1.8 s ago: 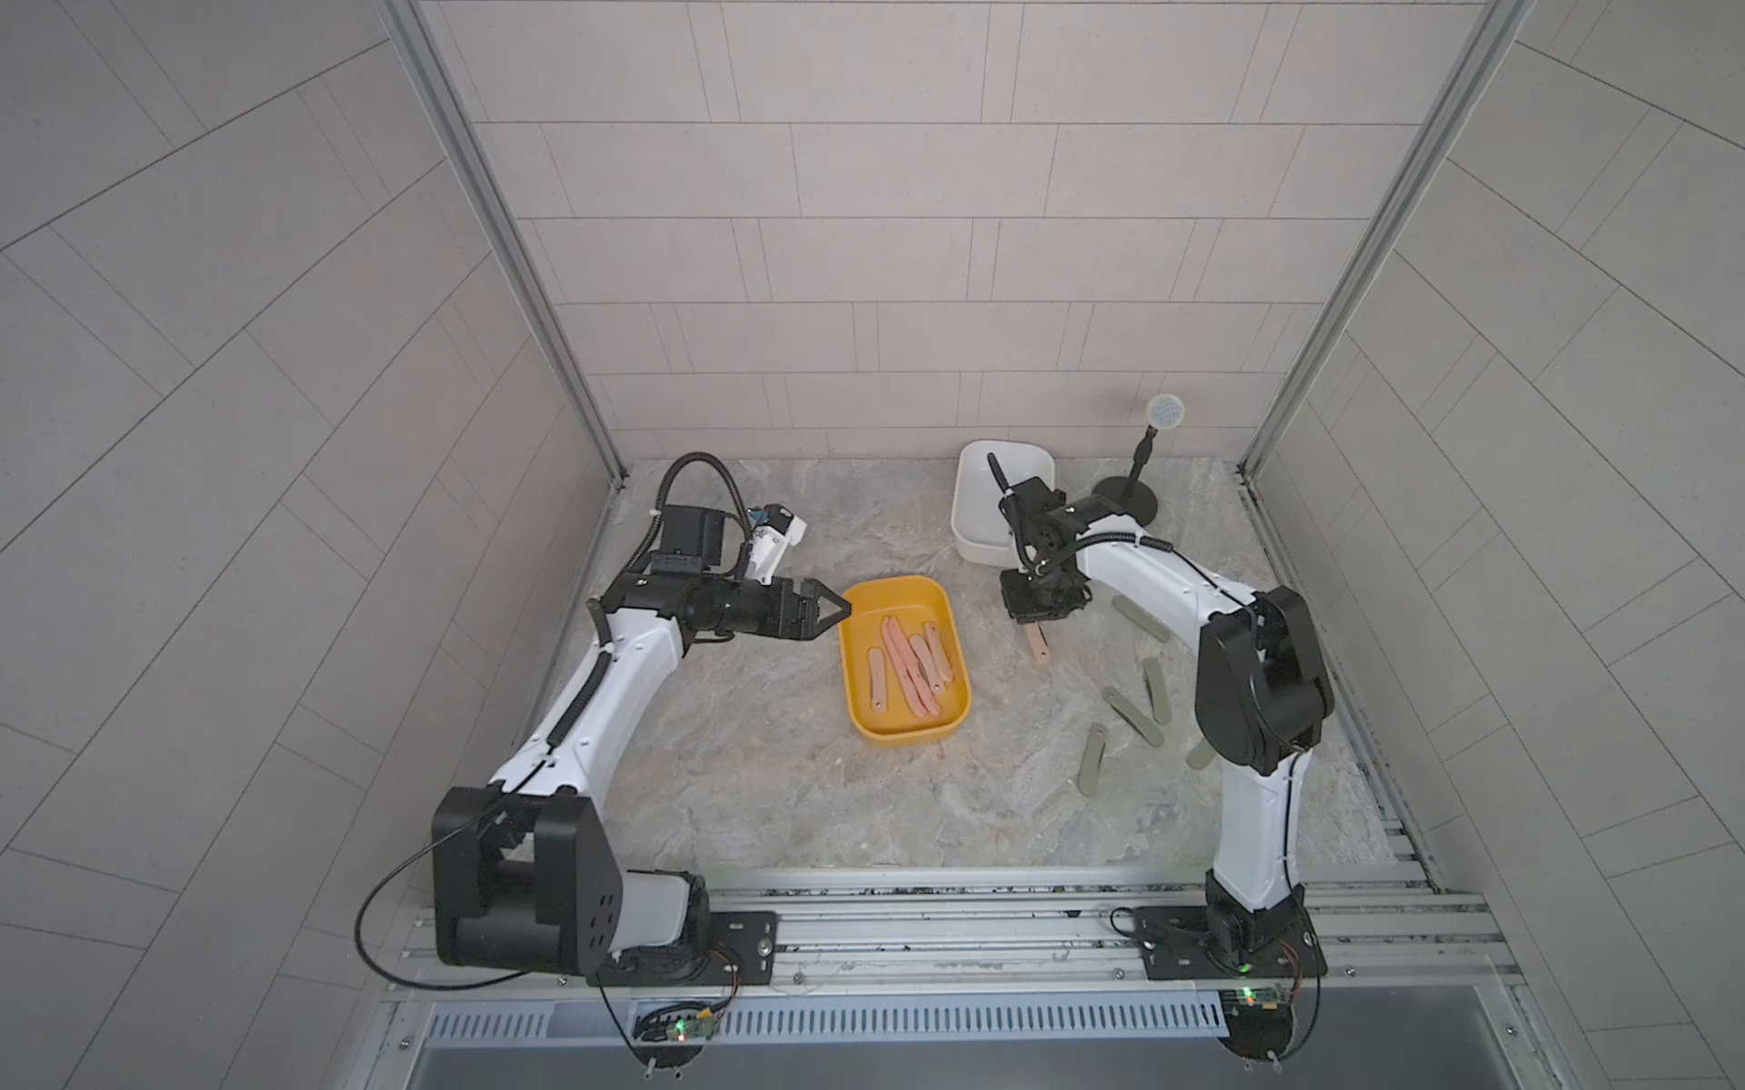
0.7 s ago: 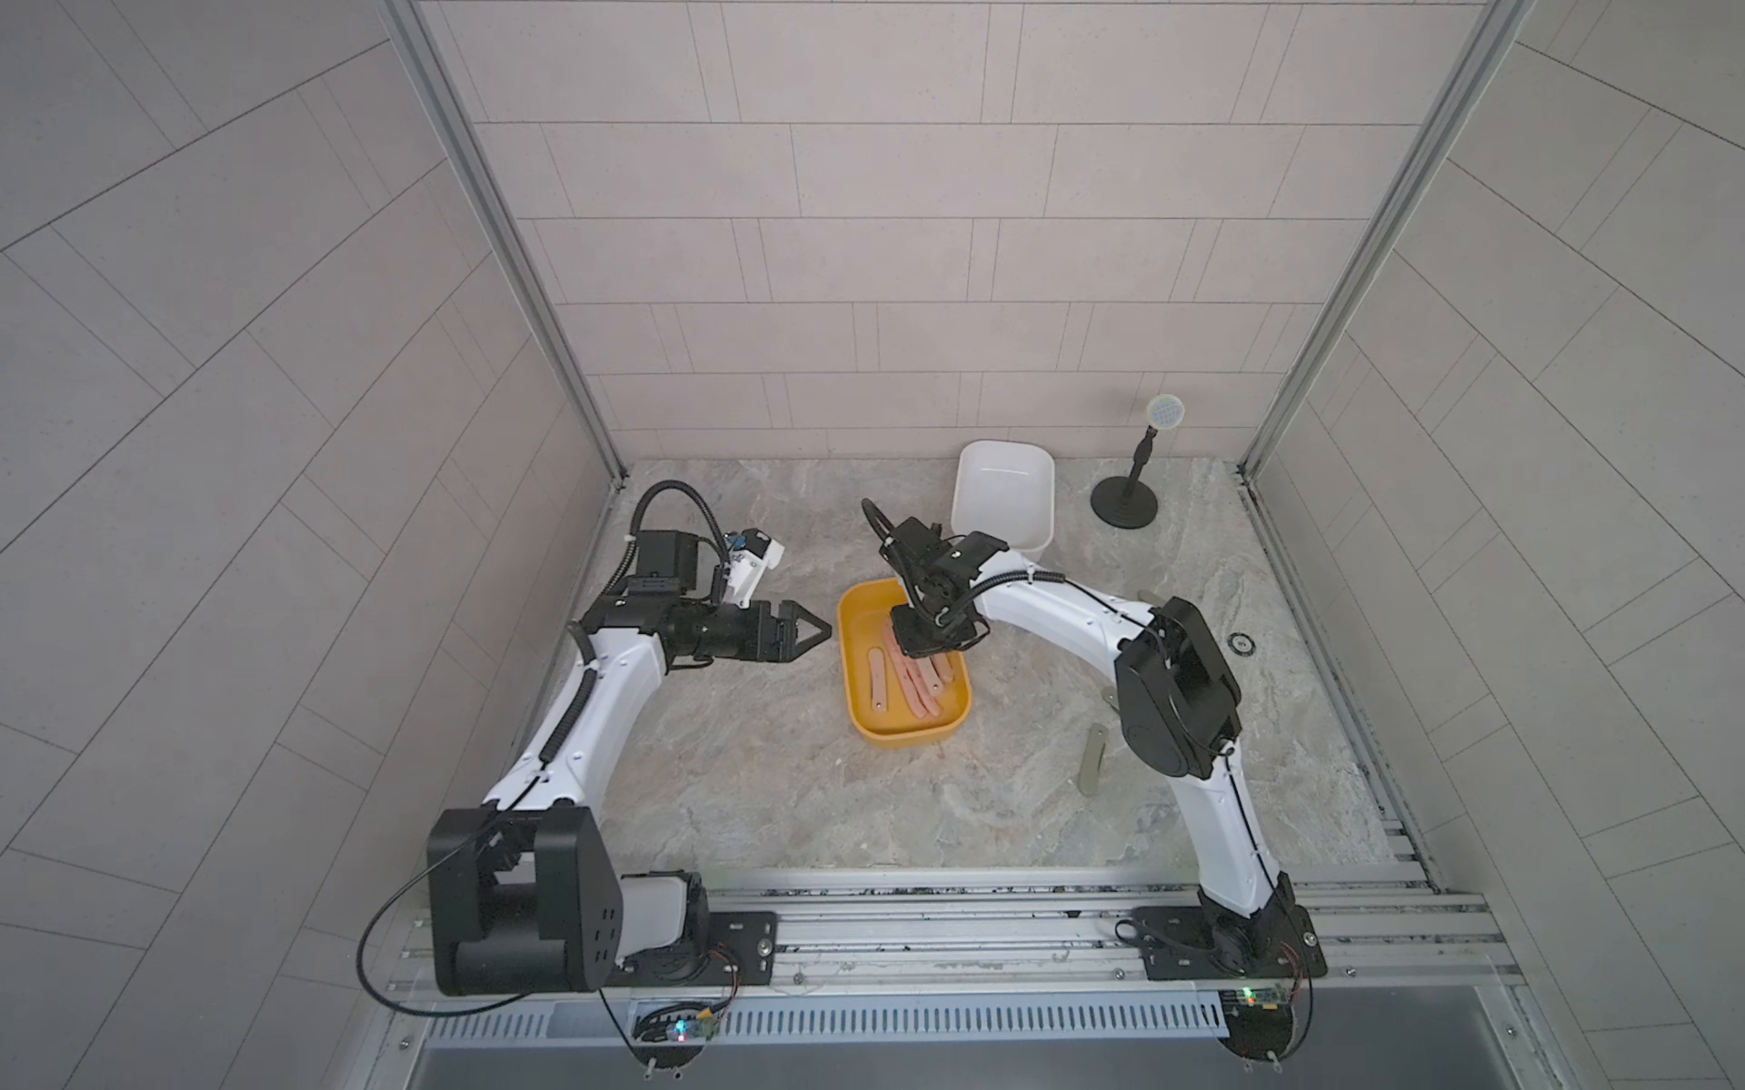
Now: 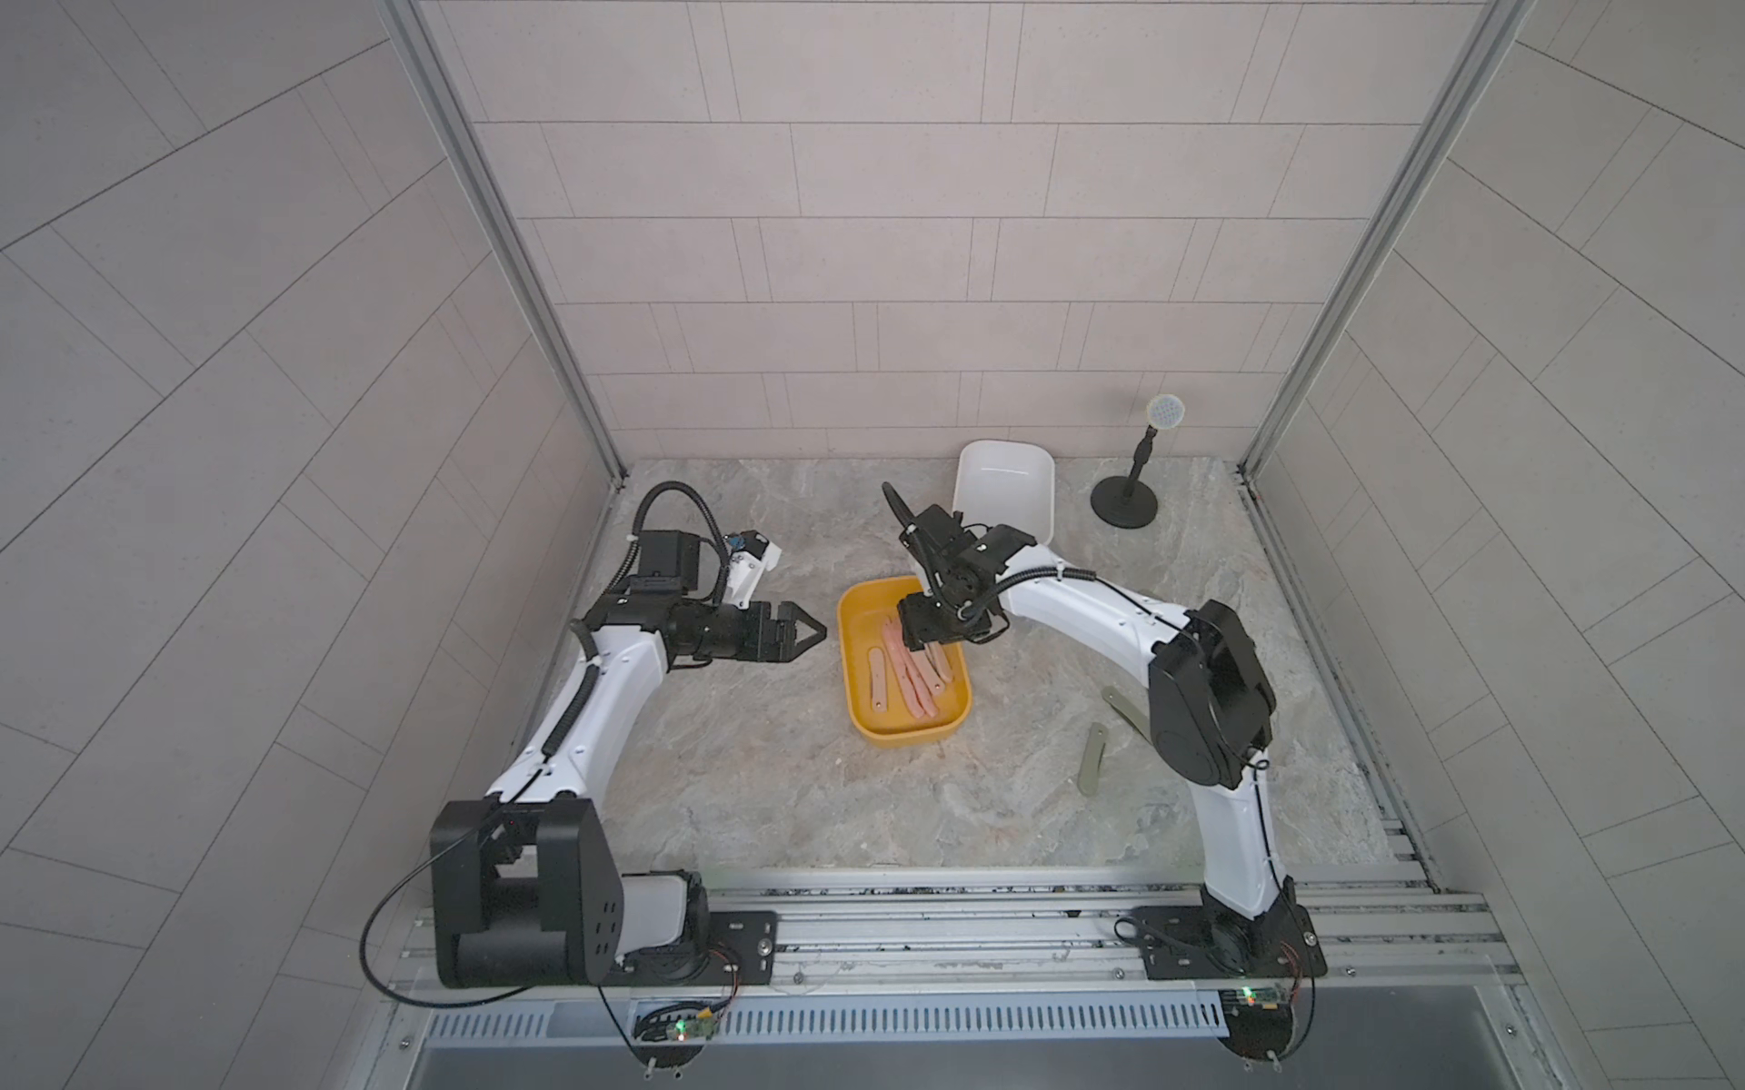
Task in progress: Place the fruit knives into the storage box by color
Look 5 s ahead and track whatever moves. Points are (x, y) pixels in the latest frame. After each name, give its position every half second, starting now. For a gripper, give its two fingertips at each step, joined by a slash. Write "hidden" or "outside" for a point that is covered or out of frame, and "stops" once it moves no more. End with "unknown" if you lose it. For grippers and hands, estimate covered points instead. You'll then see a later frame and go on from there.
pink folding fruit knife: (938, 654) (938, 654) (938, 654) (938, 654) (938, 654) (938, 654) (938, 654) (931, 656) (915, 659) stops
white storage box: (1003, 501) (1003, 501) (1003, 501) (1003, 501) (1002, 504) (1008, 527) (1015, 585) (1013, 629) (998, 647) stops
yellow storage box: (905, 657) (905, 657) (905, 657) (905, 657) (905, 657) (905, 657) (905, 657) (898, 659) (881, 662) stops
left gripper: (826, 629)/(826, 635) (823, 597)/(823, 602) (851, 567)/(851, 572) (853, 576)/(853, 581) (853, 578)/(853, 583) (855, 581)/(855, 587) (863, 599)/(863, 604) (872, 613)/(872, 619) (874, 617)/(874, 623) (881, 580)/(881, 586) (881, 621)/(881, 627)
right gripper: (911, 643)/(943, 638) (982, 564)/(1017, 561) (1031, 523)/(1063, 523) (1033, 523)/(1061, 528) (1043, 529)/(1053, 531) (1049, 552)/(1060, 555) (1061, 614)/(1072, 617) (1063, 663)/(1074, 664) (1050, 683)/(1062, 681) (1031, 684)/(1055, 681) (1055, 665)/(1091, 665)

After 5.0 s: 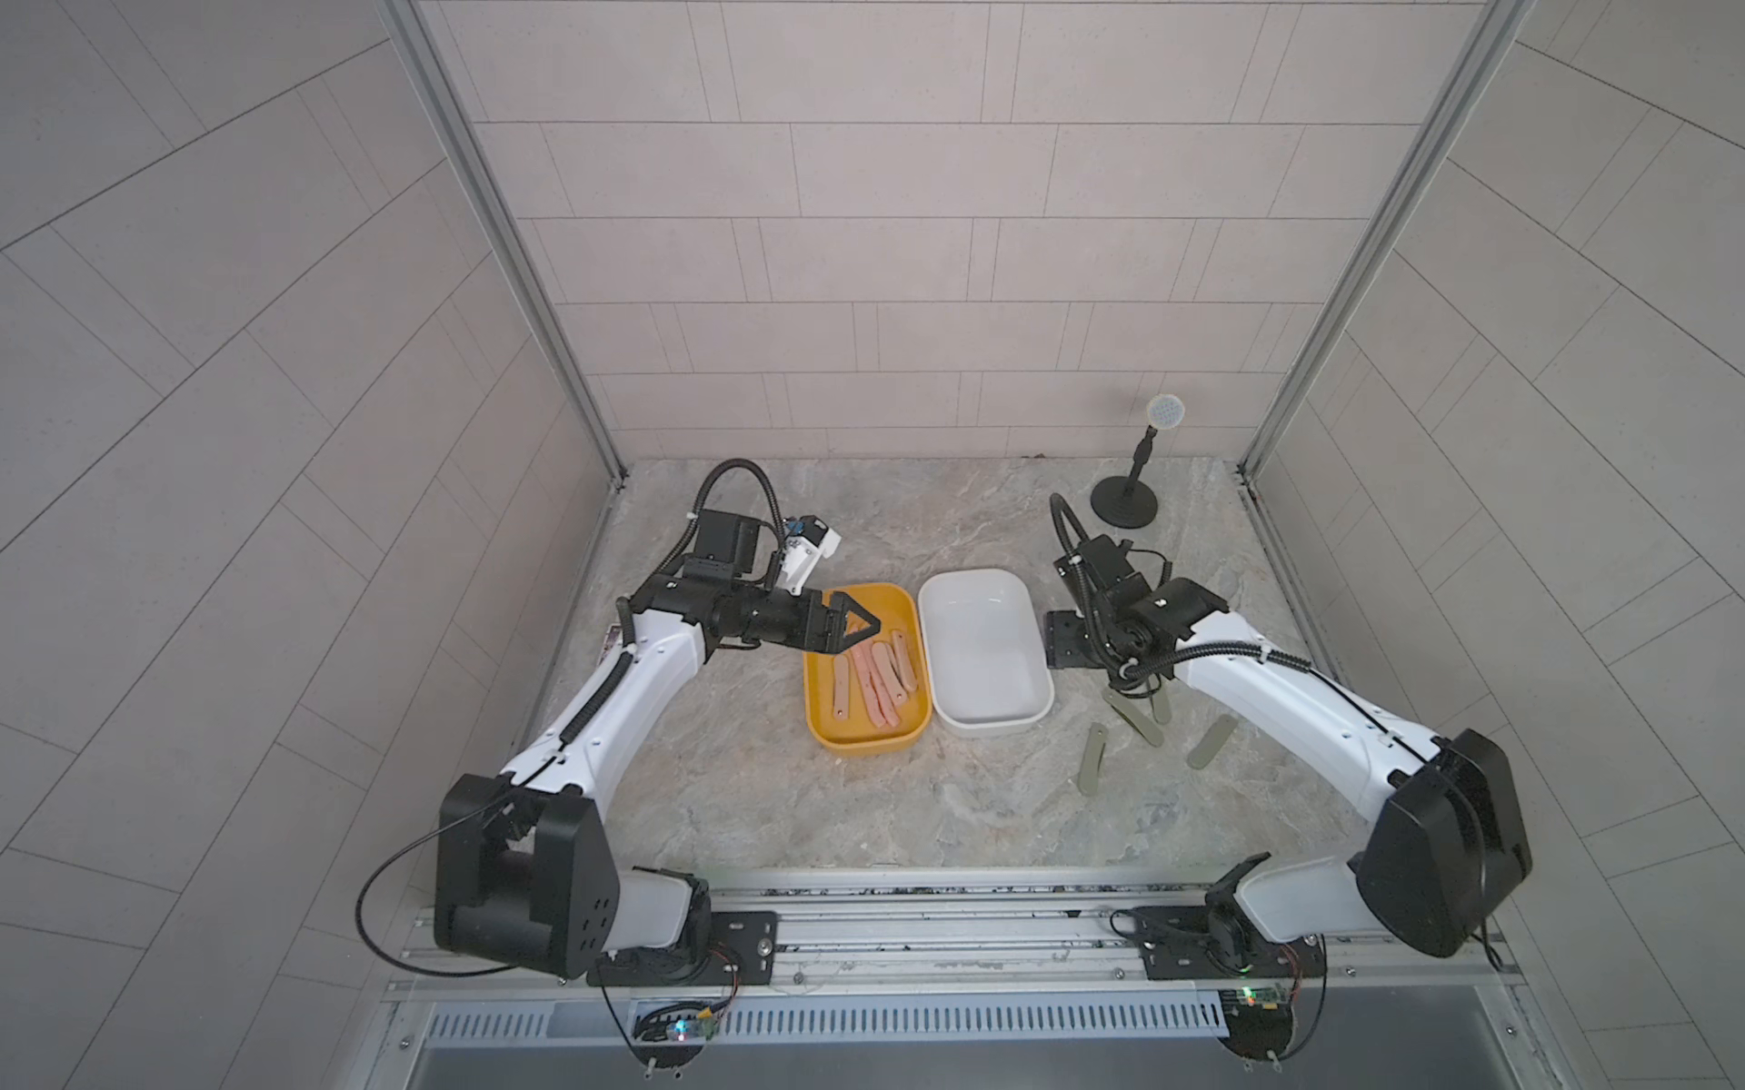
green folding fruit knife: (1091, 758) (1091, 758) (1091, 758) (1091, 753) (1093, 743) (1080, 689) (1072, 640) (1074, 643) hidden hidden hidden
right gripper: (1055, 665)/(1091, 665) (1101, 736)/(1137, 738) (1086, 741)/(1122, 745) (1078, 738)/(1110, 743) (1079, 722)/(1105, 728) (1069, 668)/(1091, 670) (1061, 621)/(1082, 624) (1058, 635)/(1091, 638) (1058, 649)/(1091, 651) stops

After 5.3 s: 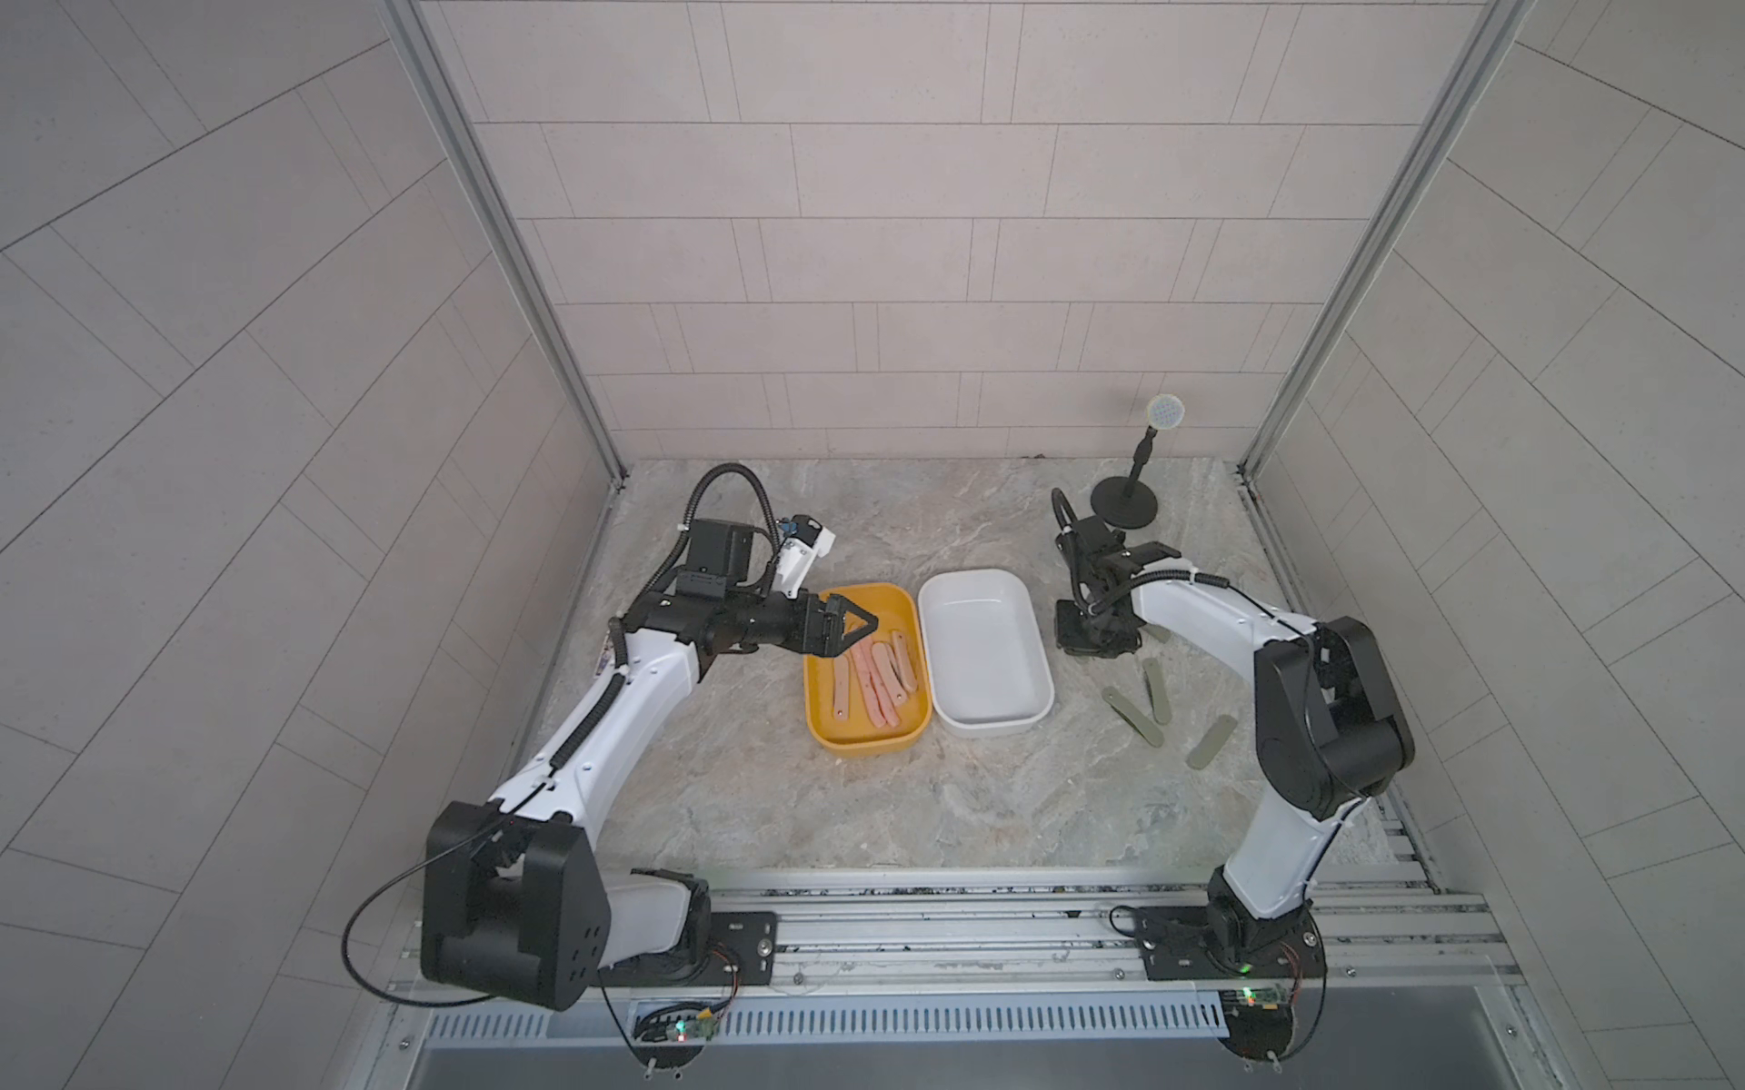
right gripper: (1072, 649)/(1091, 651) (1036, 627)/(1055, 627) (1003, 639)/(1023, 639) (971, 652)/(992, 650) (938, 665)/(960, 662) (975, 654)/(1011, 650) (1047, 660)/(1084, 660) (1089, 692)/(1127, 695) (1094, 708)/(1132, 712) stops

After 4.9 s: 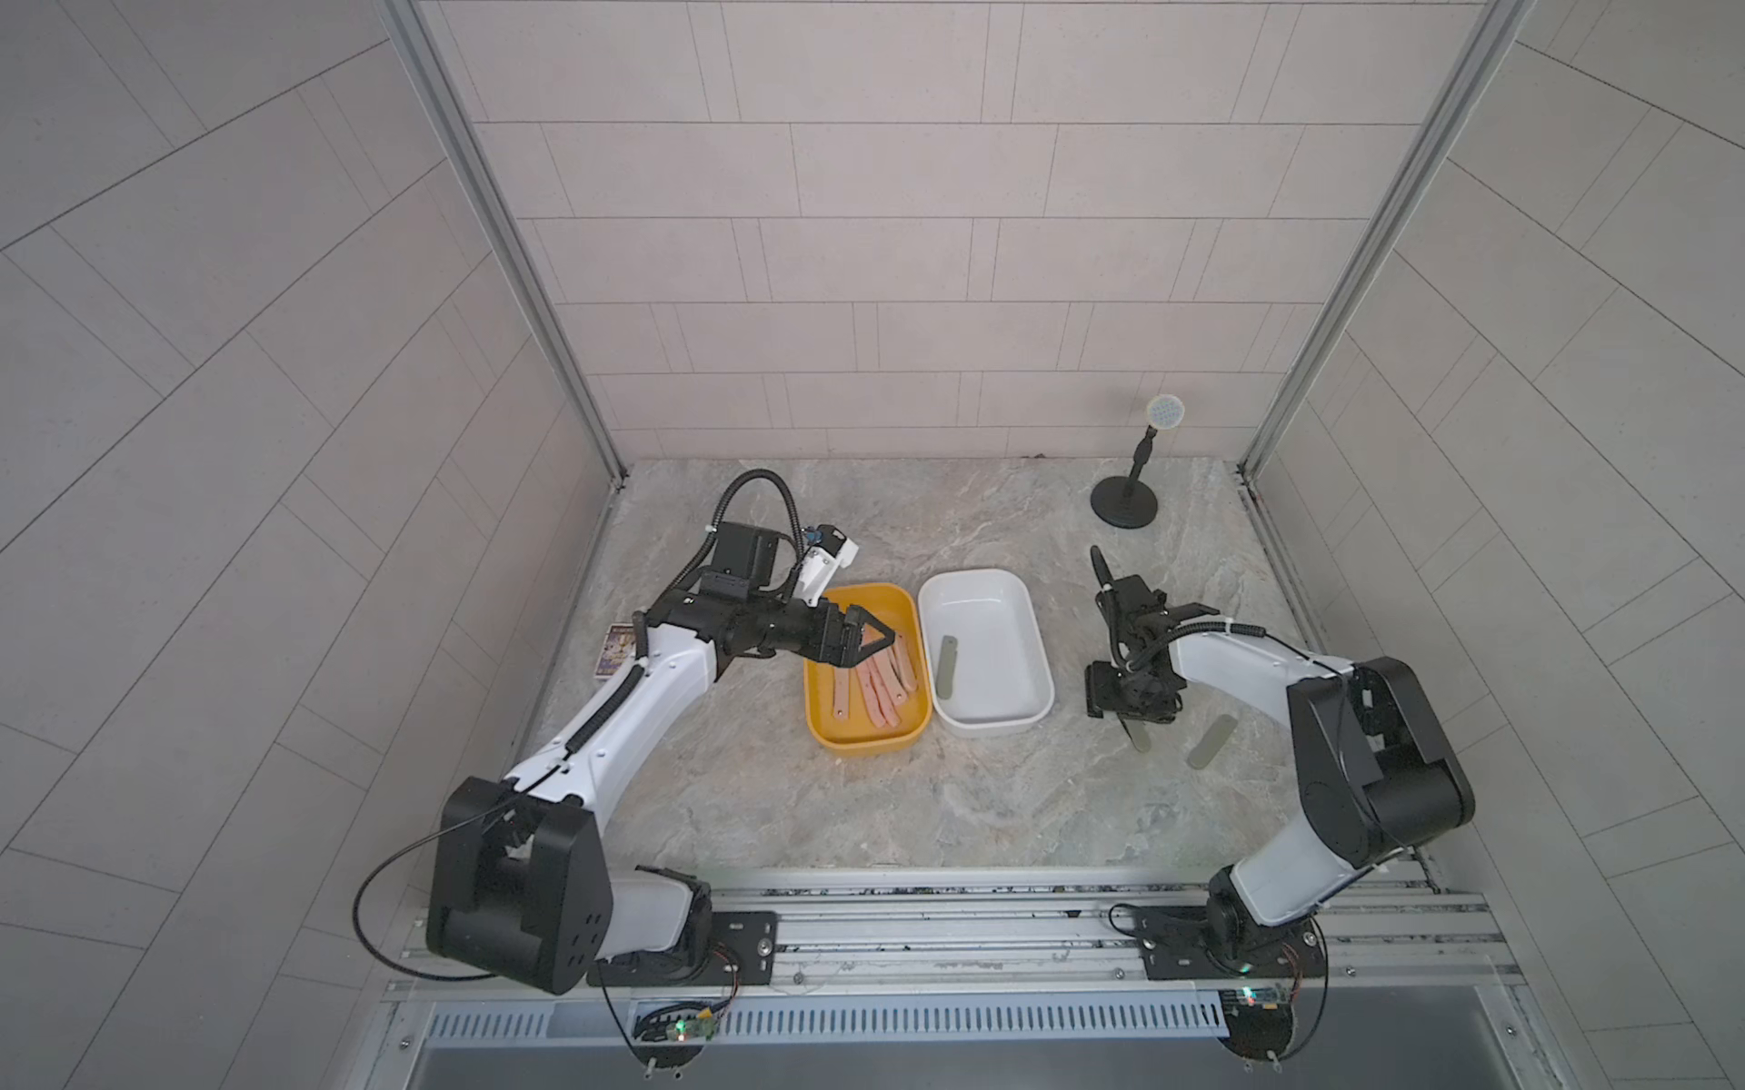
green folding fruit knife: (1129, 719) (1115, 717) (1105, 691) (1101, 676) (1101, 676) (1101, 676) hidden hidden hidden hidden (979, 662)
left gripper: (897, 635)/(897, 640) (897, 635)/(897, 640) (896, 635)/(896, 640) (894, 634)/(894, 639) (893, 631)/(893, 637) (892, 629)/(892, 635) (892, 629)/(892, 635) (885, 626)/(885, 632) (878, 623)/(878, 628) (866, 616)/(866, 621) (851, 607)/(851, 612)
right gripper: (1093, 711)/(1129, 714) (1101, 708)/(1126, 711) (1092, 682)/(1117, 685) (1087, 676)/(1119, 679) (1092, 691)/(1122, 693) (1095, 691)/(1120, 694) (1099, 689)/(1118, 692) (1082, 670)/(1101, 673) (1065, 651)/(1084, 654) (1030, 654)/(1049, 655) (983, 672)/(1002, 670)

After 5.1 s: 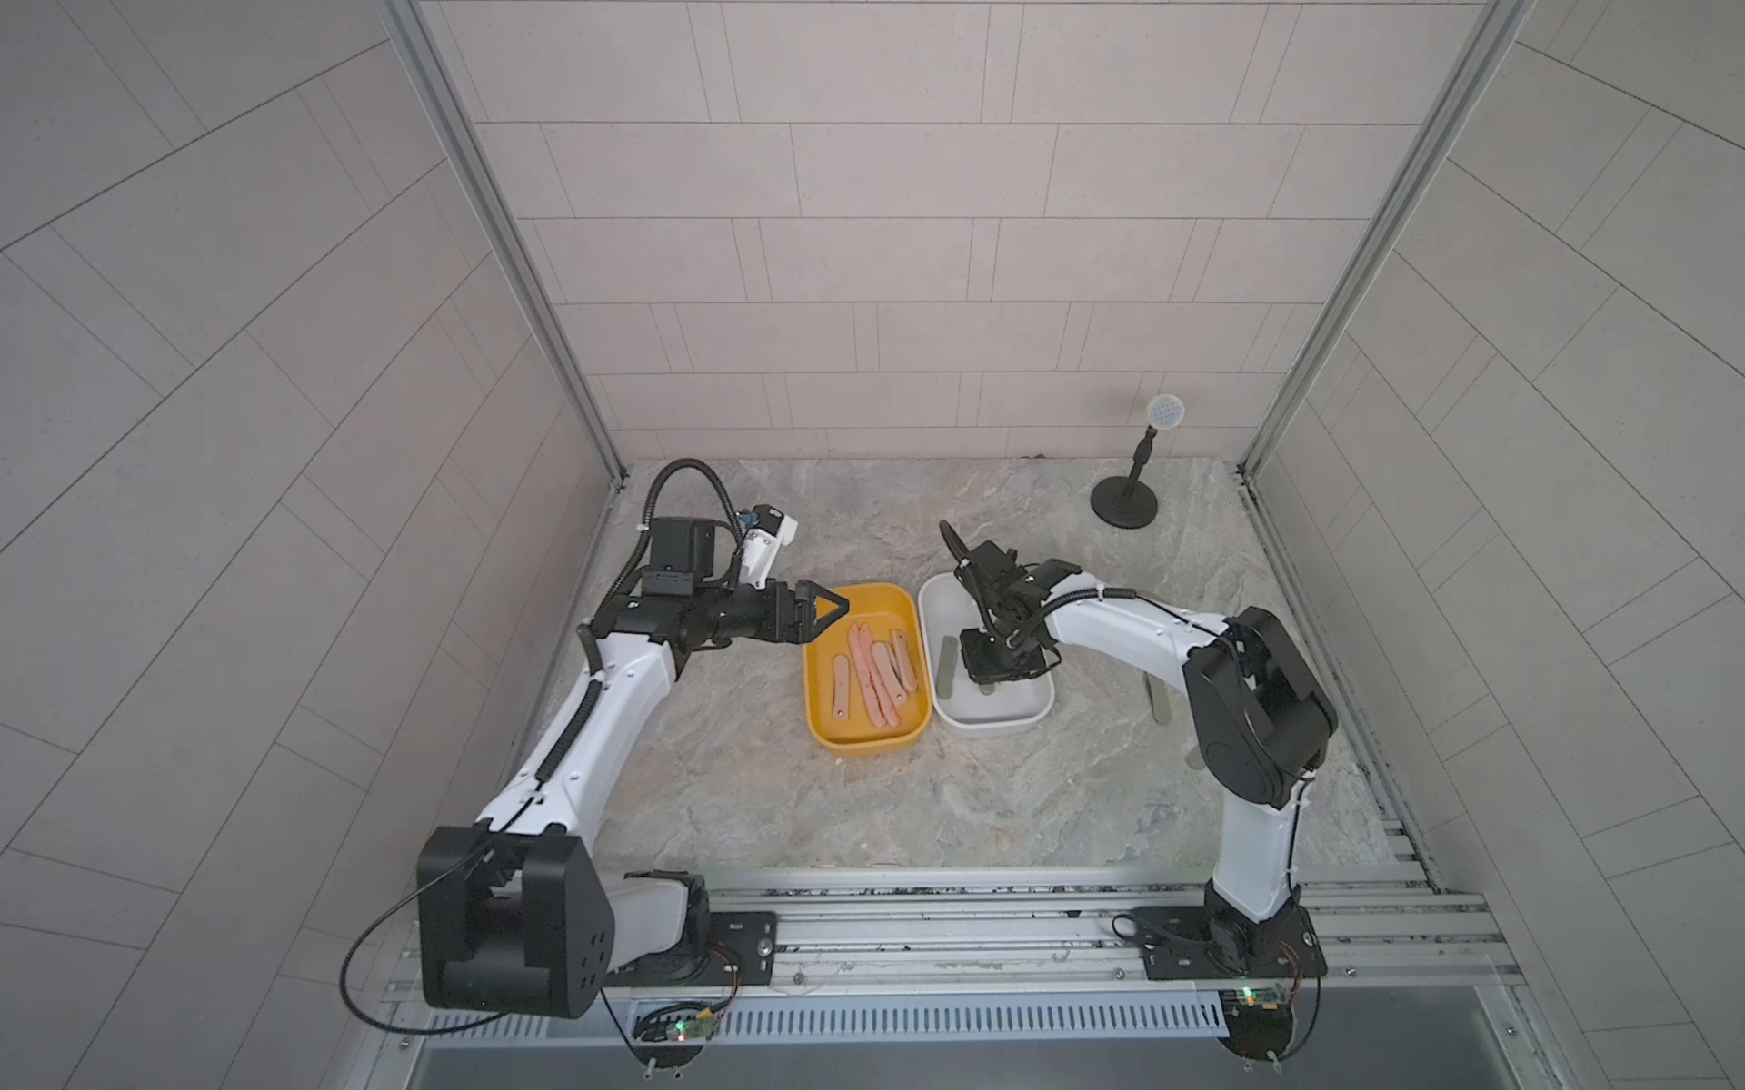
green folding fruit knife: (1156, 689) (1156, 689) (1156, 689) (1156, 689) (1156, 689) (1156, 689) (1146, 686) (1125, 676) (1112, 669) stops
left gripper: (848, 605)/(848, 610) (851, 605)/(851, 610) (851, 605)/(851, 610) (869, 606)/(869, 611) (895, 618)/(895, 623) stops
right gripper: (973, 676)/(992, 673) (970, 669)/(998, 664) (968, 646)/(1003, 640) (1054, 647)/(1089, 647) (1113, 669)/(1150, 675) (1123, 688)/(1162, 698) (1127, 688)/(1157, 697) (1117, 680)/(1140, 687) (1100, 677)/(1126, 681) stops

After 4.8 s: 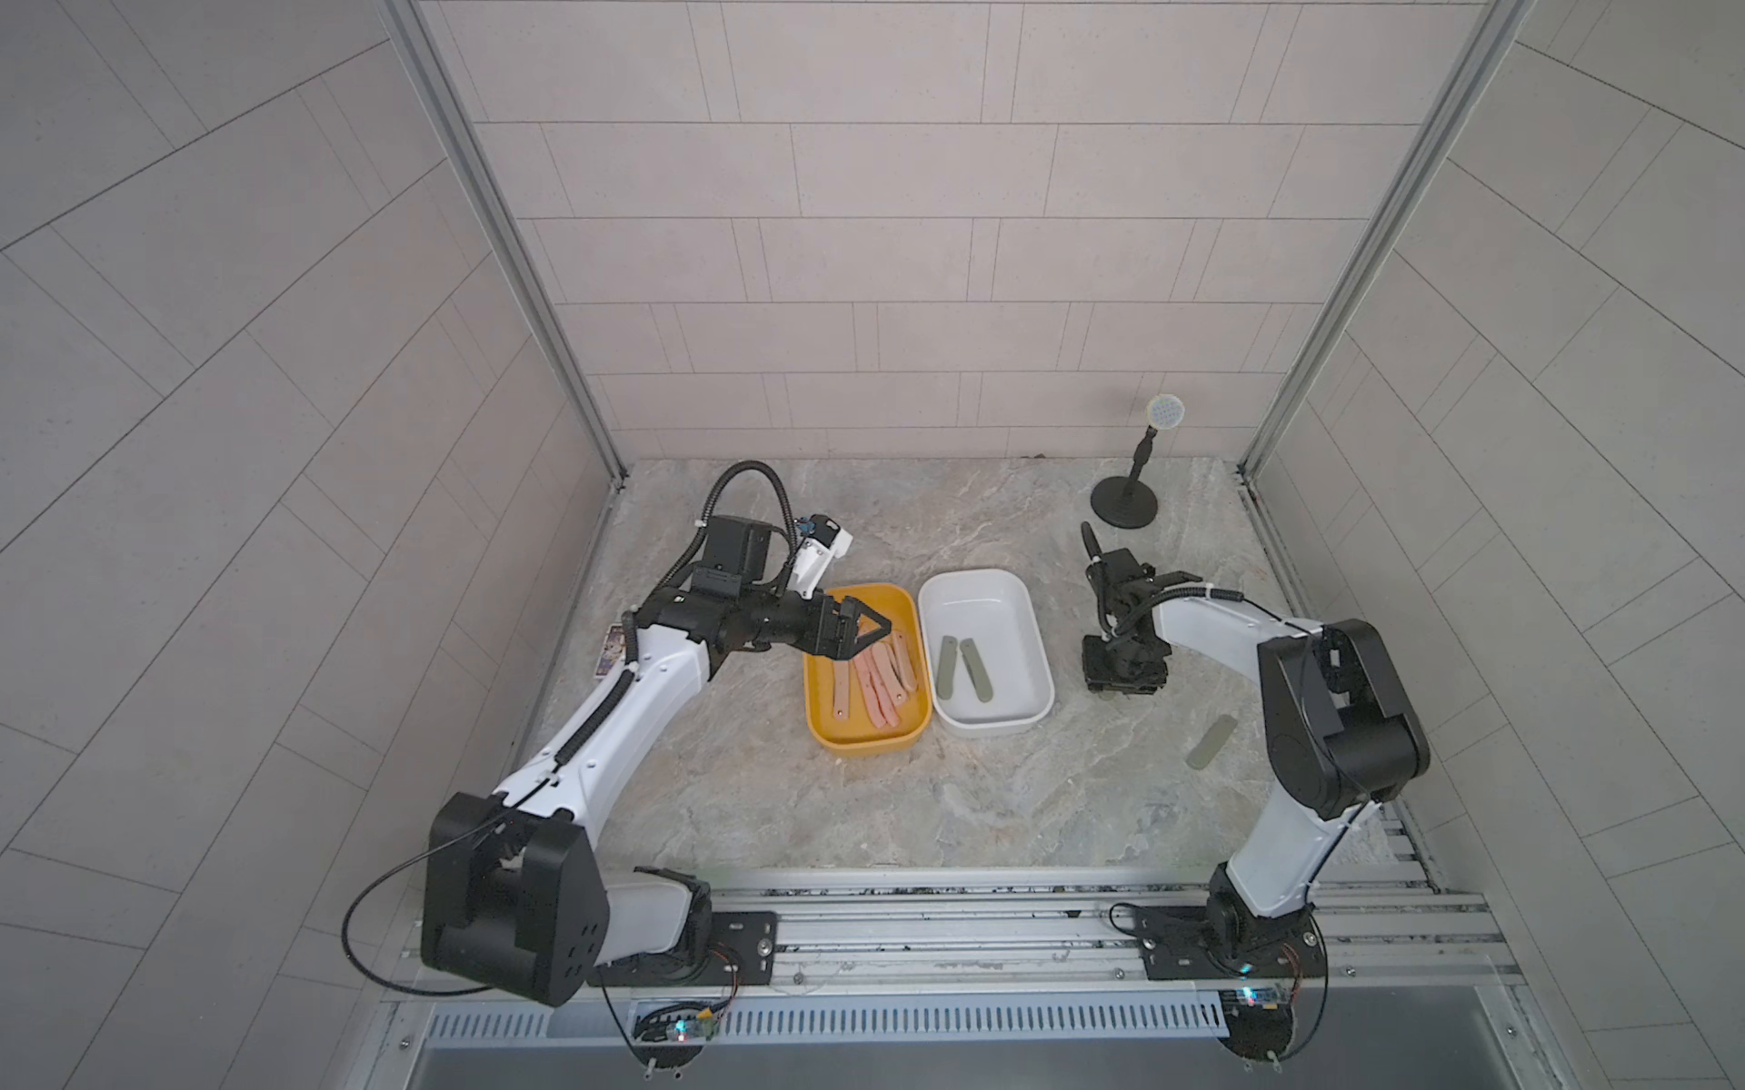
green folding fruit knife: (1110, 668) hidden hidden hidden hidden hidden (992, 657) stops
left gripper: (892, 624)/(892, 629) (892, 624)/(892, 629) (892, 624)/(892, 629) (885, 621)/(885, 626) (874, 615)/(874, 621) (864, 609)/(864, 615) (855, 603)/(855, 609) (853, 602)/(853, 608) (853, 602)/(853, 608) (866, 604)/(866, 609) (886, 606)/(886, 611)
right gripper: (1093, 684)/(1123, 687) (1099, 684)/(1123, 687) (1099, 684)/(1119, 687) (1082, 669)/(1101, 671) (1053, 645)/(1072, 645) (1023, 646)/(1042, 645) (991, 664)/(1010, 662) (982, 668)/(1009, 665) (989, 642)/(1023, 640) (1039, 649)/(1075, 651) (1118, 678)/(1153, 688)

